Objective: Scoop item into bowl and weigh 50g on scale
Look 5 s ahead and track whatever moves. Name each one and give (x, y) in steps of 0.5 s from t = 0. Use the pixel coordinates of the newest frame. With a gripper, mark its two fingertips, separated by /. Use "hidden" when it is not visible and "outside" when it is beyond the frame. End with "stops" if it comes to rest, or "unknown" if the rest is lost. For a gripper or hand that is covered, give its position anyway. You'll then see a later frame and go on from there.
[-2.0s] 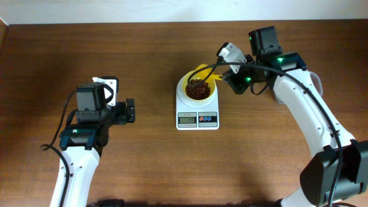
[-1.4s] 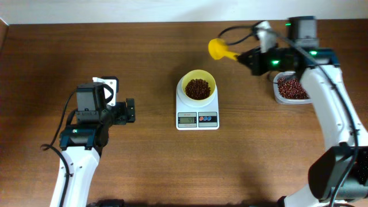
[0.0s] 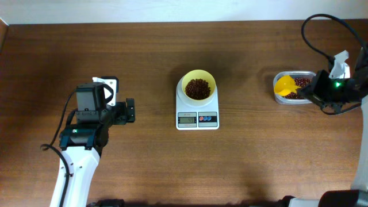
yellow measuring scoop: (289, 87) (311, 77) (309, 80) (300, 86) (297, 87) (299, 84) stops
robot's right gripper: (299, 92)/(299, 92) (320, 83)/(320, 83) (308, 90)/(308, 90) (299, 91)/(299, 92) (301, 89)/(301, 89) (305, 86)/(305, 86) stops

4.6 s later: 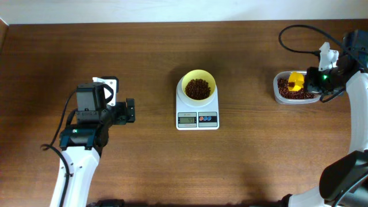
yellow measuring scoop: (299, 82) (299, 82) (299, 82) (299, 82) (299, 81) (298, 81) (300, 81) (302, 82) (298, 78) (268, 54) (228, 30)
robot's right gripper: (305, 86)/(305, 86) (305, 86)/(305, 86) (305, 86)/(305, 86) (305, 86)/(305, 86) (304, 84)/(304, 85) (304, 84)/(304, 85) (303, 84)/(303, 84) (309, 86)/(309, 86) (313, 85)/(313, 85) (278, 58)/(278, 58) (246, 41)/(246, 41)

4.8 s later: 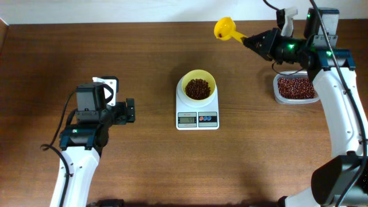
yellow measuring scoop: (230, 32) (225, 28) (210, 53) (210, 72) (209, 76) (207, 76) (207, 74) (219, 56) (269, 43) (288, 63) (292, 86)
robot's right gripper: (245, 42)/(245, 42) (239, 39)/(239, 39) (221, 60)/(222, 60) (219, 78)/(219, 78) (215, 80)/(215, 80) (216, 80)/(216, 80) (216, 80)/(216, 80) (213, 81)/(213, 81) (284, 50)/(284, 50) (310, 85)/(310, 85) (296, 92)/(296, 92)

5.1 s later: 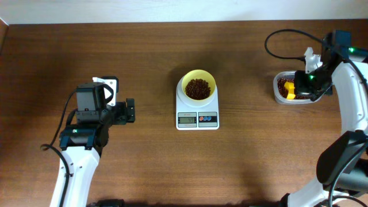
yellow measuring scoop: (293, 90) (298, 85) (299, 83) (298, 82) (265, 71) (230, 63) (218, 70) (217, 73) (285, 62) (291, 88) (292, 86)
robot's right gripper: (296, 92)/(296, 92) (303, 86)/(303, 86) (306, 86)/(306, 86) (301, 84)/(301, 84) (298, 78)/(299, 78) (227, 67)/(227, 67) (215, 77)/(215, 77) (216, 76)/(216, 76) (305, 75)/(305, 75) (295, 89)/(295, 89) (303, 90)/(303, 90)

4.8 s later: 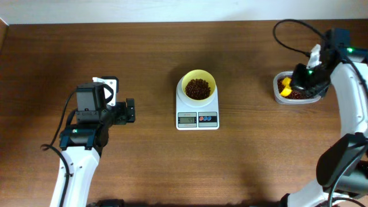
yellow measuring scoop: (289, 87) (297, 85) (298, 76) (227, 59) (207, 74) (208, 74) (218, 75) (269, 67) (306, 82) (274, 58) (235, 58)
robot's right gripper: (293, 88)/(293, 88) (306, 87)/(306, 87) (311, 83)/(311, 83) (243, 65)/(243, 66) (220, 78)/(221, 78) (219, 80)/(219, 80) (220, 79)/(220, 79) (296, 74)/(296, 74) (313, 89)/(313, 89) (299, 86)/(299, 86) (229, 59)/(229, 59)

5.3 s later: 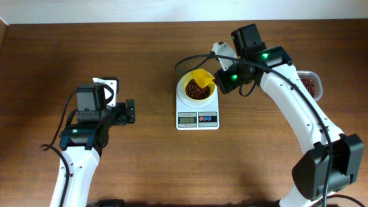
yellow measuring scoop: (206, 79) (205, 63) (205, 62) (208, 71) (206, 79) (204, 79) (204, 77) (205, 75) (206, 77) (206, 81) (206, 83)
robot's right gripper: (216, 81)/(216, 81) (215, 68)/(215, 68) (215, 67)/(215, 67) (219, 80)/(219, 80) (215, 84)/(215, 84) (212, 89)/(212, 89) (217, 82)/(218, 81) (222, 78)/(222, 78) (222, 78)/(222, 78) (225, 79)/(225, 79) (215, 86)/(215, 86)

